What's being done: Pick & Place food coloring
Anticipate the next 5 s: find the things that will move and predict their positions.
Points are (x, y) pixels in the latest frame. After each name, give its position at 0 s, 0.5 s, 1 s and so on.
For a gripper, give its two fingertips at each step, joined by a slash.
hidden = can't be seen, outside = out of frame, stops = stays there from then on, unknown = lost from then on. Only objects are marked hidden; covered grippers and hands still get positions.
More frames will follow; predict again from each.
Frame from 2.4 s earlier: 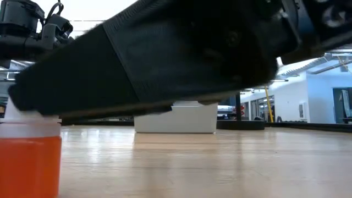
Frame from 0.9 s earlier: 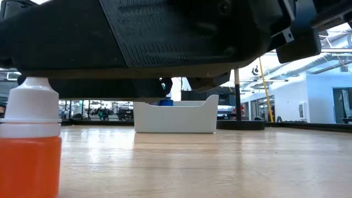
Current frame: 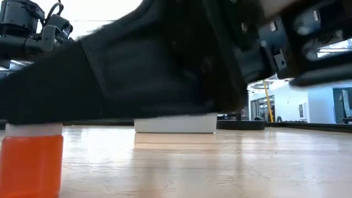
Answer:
orange food coloring bottle: (32, 140) (33, 110) (76, 62) (175, 34) (236, 60) (260, 58) (272, 61) (270, 55) (238, 50) (190, 62) (189, 88)
robot's left gripper: (105, 58)/(104, 57) (105, 59)/(104, 58) (105, 62)/(104, 61) (104, 64)/(103, 63) (103, 69)/(102, 68) (103, 71)/(102, 70) stops
robot's right gripper: (5, 94)/(32, 105) (8, 94)/(19, 100) (66, 17)/(69, 24) (172, 10)/(172, 13) (234, 66)/(233, 67) (262, 46)/(261, 48) (273, 51)/(272, 53) (269, 63)/(268, 65) (240, 44)/(239, 46) (186, 55)/(187, 56) (185, 82)/(186, 82)

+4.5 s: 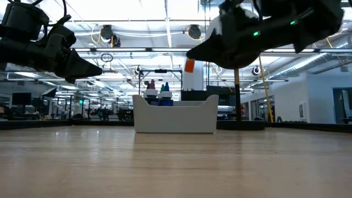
orange food coloring bottle: (190, 62) (189, 88) (188, 96) (188, 97) (191, 100) (192, 102) (192, 102) (192, 102) hidden hidden hidden
robot's left gripper: (103, 72)/(103, 71) (103, 72)/(103, 71) (104, 73)/(103, 72) (104, 73)/(103, 72) (103, 74)/(103, 73) (103, 73)/(103, 73) (103, 73)/(103, 72) (103, 73)/(103, 72) (103, 73)/(103, 72) (103, 76)/(103, 75) (101, 80)/(101, 80)
robot's right gripper: (186, 55)/(187, 56) (185, 82)/(186, 82) (184, 90)/(185, 90) (183, 91)/(185, 91) (187, 96)/(189, 96) (188, 97)/(189, 98) (188, 98)/(190, 98) (187, 98)/(190, 98) (187, 98)/(190, 98) (184, 78)/(185, 78) (224, 32)/(224, 32)

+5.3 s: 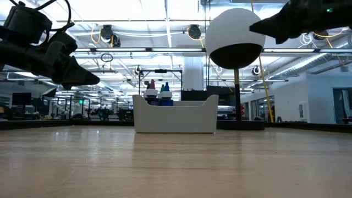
robot's left gripper: (101, 82)/(101, 81) (101, 80)/(101, 79) (101, 72)/(101, 71) (92, 35)/(91, 35) (54, 1)/outside outside (32, 27)/outside outside (12, 104)/outside (17, 104)/outside (10, 99)/outside
robot's right gripper: (248, 27)/(248, 27) (263, 33)/(263, 33) (265, 37)/(265, 37) (266, 34)/(266, 34) stops

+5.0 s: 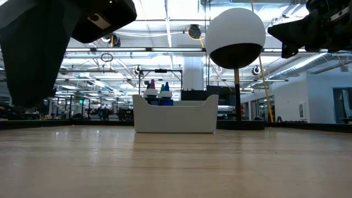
green food coloring bottle: hidden hidden hidden hidden (21, 135) hidden (56, 12) (61, 47) (69, 73) (80, 69) (97, 68)
robot's left gripper: (10, 99)/outside outside (1, 129)/outside outside outside outside outside (48, 72)/(43, 68) (78, 68)/(74, 65) (79, 67)/(75, 66) (95, 65)/(93, 63)
robot's right gripper: (268, 33)/(268, 33) (268, 33)/(268, 33) (268, 33)/(268, 33) (268, 33)/(268, 33) (268, 33)/(268, 33) (268, 34)/(268, 34) (268, 37)/(268, 37) (268, 37)/(268, 37) (266, 39)/(266, 39) (262, 45)/(262, 45) (262, 42)/(262, 42)

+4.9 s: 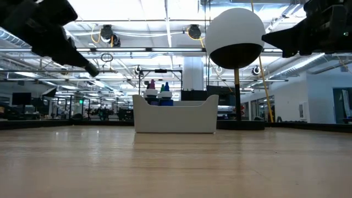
green food coloring bottle: (89, 67) (130, 76) (170, 85) (194, 90) hidden hidden hidden hidden hidden hidden hidden
robot's left gripper: (90, 66)/(88, 64) (142, 50)/(141, 48) (188, 76)/(188, 77) (196, 94)/(195, 95) (194, 109)/(193, 110) (194, 116)/(194, 117) (197, 114)/(196, 117) (197, 76)/(195, 78) (140, 13)/(139, 13) (102, 40)/(101, 40) (99, 40)/(99, 40)
robot's right gripper: (262, 41)/(262, 41) (262, 43)/(262, 43) (262, 46)/(262, 46) (263, 50)/(263, 50) (262, 48)/(262, 48) (262, 47)/(262, 47) (262, 47)/(262, 47) (262, 47)/(262, 47) (263, 49)/(263, 49) (262, 48)/(262, 48) (263, 45)/(263, 45)

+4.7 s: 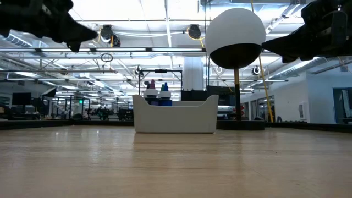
robot's left gripper: (99, 38)/(99, 38) (96, 38)/(96, 38) (95, 49)/(95, 49) (94, 57)/(94, 57) (93, 69)/(93, 69) (88, 48)/(88, 48) (79, 40)/(79, 40) (72, 38)/(72, 38) (73, 51)/(73, 51) stops
robot's right gripper: (262, 48)/(262, 48) (266, 46)/(266, 46) (270, 53)/(270, 53) (268, 64)/(268, 64) (267, 68)/(267, 68) (269, 64)/(269, 64) (271, 54)/(271, 54) (271, 54)/(271, 54) (271, 57)/(271, 57) stops

